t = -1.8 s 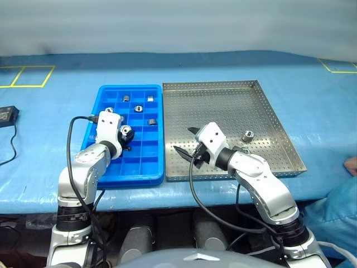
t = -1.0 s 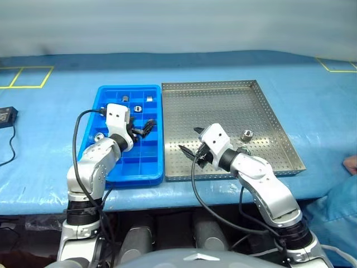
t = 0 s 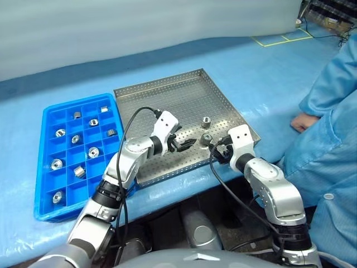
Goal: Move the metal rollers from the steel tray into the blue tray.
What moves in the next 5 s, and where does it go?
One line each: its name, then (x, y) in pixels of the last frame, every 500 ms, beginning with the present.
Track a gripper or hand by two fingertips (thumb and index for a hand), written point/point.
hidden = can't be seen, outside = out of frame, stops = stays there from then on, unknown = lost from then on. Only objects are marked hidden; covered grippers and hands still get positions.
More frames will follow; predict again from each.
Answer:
metal roller: (206, 139) (206, 139) (206, 136) (190, 126) (165, 140) (141, 155) (137, 167) (134, 164) hidden hidden hidden
metal roller: (206, 122) (206, 122) (206, 122) hidden hidden (255, 140) (255, 139) (254, 138) hidden hidden hidden
metal roller: (94, 152) (94, 152) (95, 151) (98, 150) (115, 143) (132, 137) (139, 134) (136, 134) (130, 136) (127, 137) (126, 138)
left gripper: (182, 127)/(197, 140) (174, 128)/(190, 139) (169, 129)/(186, 139) (157, 128)/(173, 137) (130, 130)/(149, 138) (103, 132)/(125, 139) (106, 129)/(128, 137) (149, 123)/(168, 135) (172, 123)/(190, 137) stops
right gripper: (209, 145)/(224, 136) (204, 142)/(216, 134) (203, 141)/(211, 133) (185, 128)/(195, 122) (160, 143)/(170, 136) (136, 158)/(145, 149) (140, 160)/(150, 144) (188, 120)/(203, 118) (214, 125)/(231, 119) (230, 125)/(248, 122) (231, 128)/(242, 125)
human hand: (301, 132)/(296, 129) (301, 132)/(296, 129) (303, 133)/(298, 130) (307, 136)/(301, 132) (327, 154)/(323, 150) (348, 172)/(345, 168) (356, 179)/(354, 175) (340, 165)/(337, 161) (272, 110)/(266, 110) (244, 106)/(239, 104) (233, 108)/(227, 106)

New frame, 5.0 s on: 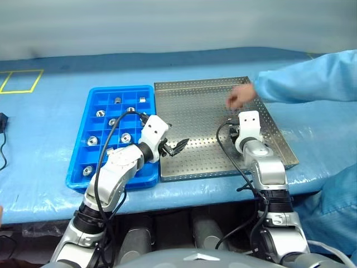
metal roller: hidden hidden (201, 125) (168, 134) (152, 146) (151, 149) (149, 151) (148, 149) hidden hidden hidden
metal roller: (126, 138) (124, 138) (122, 139) (127, 137) (132, 136) hidden hidden hidden (157, 136) (187, 138) (216, 141)
left gripper: (171, 125)/(189, 139) (171, 126)/(189, 140) (154, 122)/(172, 133) (111, 117)/(130, 122) (112, 123)/(131, 128) (114, 123)/(133, 128) (117, 122)/(135, 128) (121, 120)/(138, 128) (135, 126)/(151, 137) (152, 133)/(167, 147) (168, 141)/(183, 157)
right gripper: (231, 128)/(242, 125) (230, 128)/(241, 125) (191, 125)/(203, 120) (158, 136)/(169, 128) (143, 149)/(154, 140) (148, 144)/(161, 133) (153, 140)/(167, 127) (156, 138)/(170, 126) (170, 137)/(185, 127) (187, 137)/(202, 130) (204, 137)/(220, 132)
human hand: (233, 108)/(227, 106) (289, 128)/(282, 126) (295, 139)/(304, 142) (241, 120)/(232, 120) (134, 136)/(128, 131) (134, 138)/(127, 132) (135, 139)/(127, 133) (137, 138)/(128, 133) (192, 149)/(188, 147) (261, 165)/(263, 163) (330, 180)/(338, 179)

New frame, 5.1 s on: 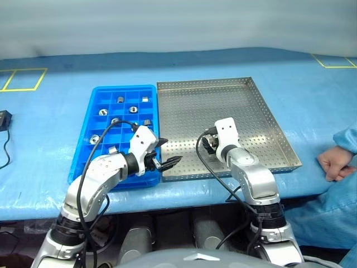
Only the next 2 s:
metal roller: (215, 142) (181, 131) (154, 125) (142, 128) (141, 131)
left gripper: (168, 140)/(182, 156) (142, 137)/(159, 151) (126, 138)/(144, 150) (126, 140)/(143, 152) (122, 132)/(142, 141)
right gripper: (203, 138)/(219, 135) (174, 132)/(186, 125) (149, 130)/(159, 121) (137, 132)/(147, 124) (162, 124)/(176, 114)
human hand: (329, 180)/(337, 179) (326, 181)/(338, 180) (332, 185)/(342, 188) outside outside

